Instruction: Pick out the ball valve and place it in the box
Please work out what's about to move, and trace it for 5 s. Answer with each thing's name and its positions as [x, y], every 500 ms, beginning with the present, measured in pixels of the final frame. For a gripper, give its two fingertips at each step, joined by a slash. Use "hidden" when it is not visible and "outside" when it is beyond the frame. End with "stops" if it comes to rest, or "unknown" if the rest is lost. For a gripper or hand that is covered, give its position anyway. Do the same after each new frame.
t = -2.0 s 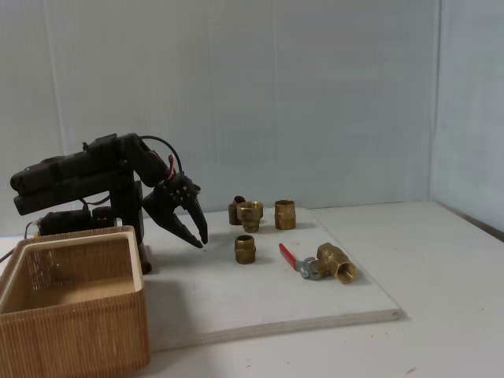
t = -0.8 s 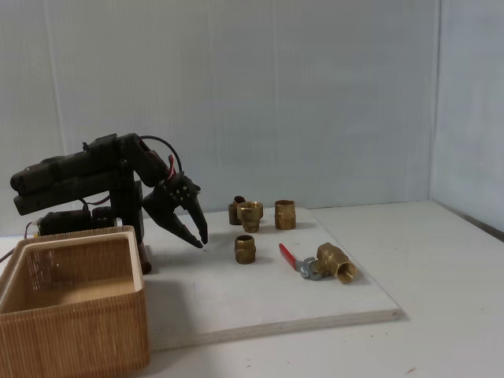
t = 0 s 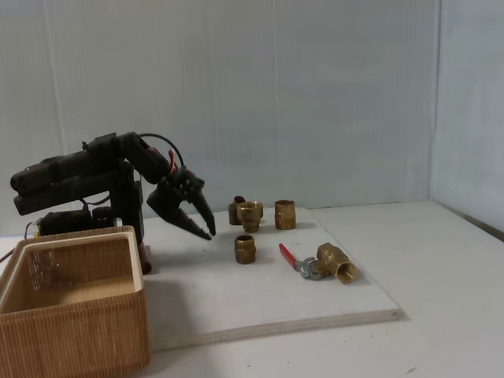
gripper: [217, 237]/[217, 237] [228, 186]/[228, 186] [247, 146]/[247, 146] [277, 169]/[277, 169] [298, 201]/[298, 201] [300, 208]/[297, 203] [297, 211]/[292, 203] [299, 237]/[292, 227] [294, 252]/[285, 240] [302, 276]/[292, 261] [311, 285]/[301, 269]

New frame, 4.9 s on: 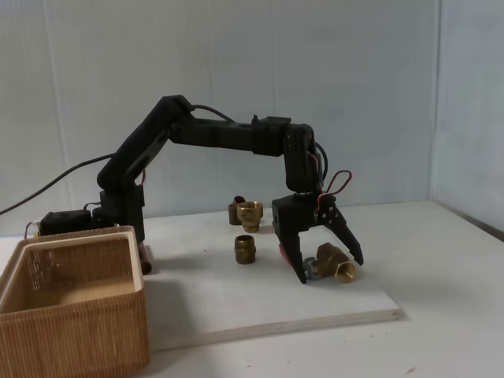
brass ball valve with red handle: [323, 264] [323, 264] [323, 264] [323, 264] [323, 264] [323, 264] [325, 264] [325, 264] [325, 264] [318, 248] [326, 213]
gripper: [311, 285]/[301, 269] [308, 279]/[298, 264] [310, 275]/[302, 260] [305, 274]/[295, 259] [303, 275]/[291, 259] [303, 282]/[291, 266] [311, 284]/[299, 268] [309, 283]/[296, 268] [308, 283]/[297, 269] [303, 261]/[292, 249] [313, 226]/[303, 218]

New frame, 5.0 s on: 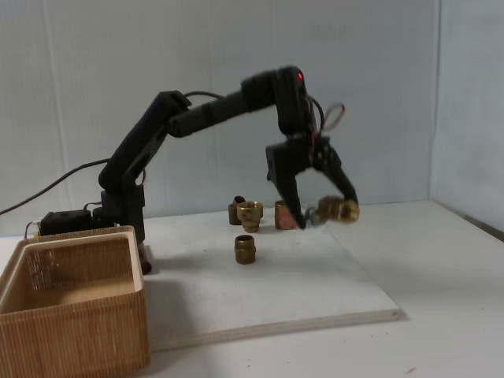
brass ball valve with red handle: [326, 213] [324, 180] [285, 150] [240, 128] [208, 128] [175, 128] [135, 143] [108, 183] [101, 223] [89, 246] [85, 268]
gripper: [313, 226]/[303, 218] [301, 197]/[305, 191] [263, 169]/[269, 168] [219, 150]/[228, 154] [181, 145]/[186, 154] [154, 141]/[159, 155] [99, 149]/[109, 163] [88, 198]/[95, 197] [72, 238]/[84, 231] [69, 266]/[81, 256] [63, 274]/[71, 262]

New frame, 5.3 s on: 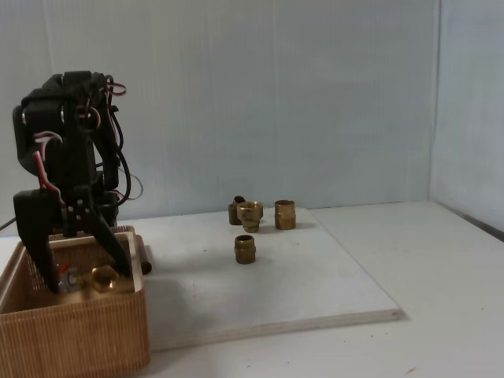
brass ball valve with red handle: [90, 280] [92, 285] [95, 292] [95, 297] stops
gripper: [68, 291]/[75, 278] [69, 298]/[75, 287] [70, 303]/[76, 291] [71, 315]/[77, 305] [72, 316]/[78, 306] [70, 316]/[75, 306] [67, 315]/[73, 305] [61, 277]/[68, 267] [74, 217]/[75, 217] [212, 173]/[206, 178] [258, 151]/[259, 146]

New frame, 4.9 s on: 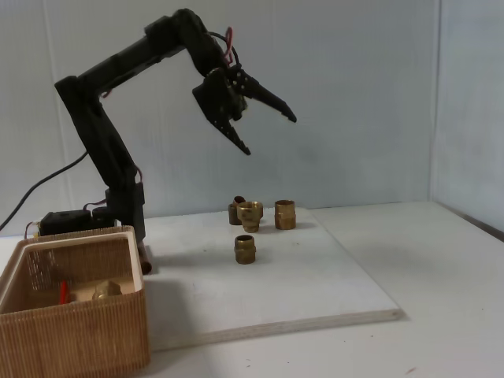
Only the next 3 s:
gripper: [258, 154]/[258, 150] [247, 175]/[248, 167] [232, 193]/[233, 182] [227, 225]/[228, 214] [221, 241]/[222, 230] [223, 237]/[223, 237] [223, 237]/[223, 237]

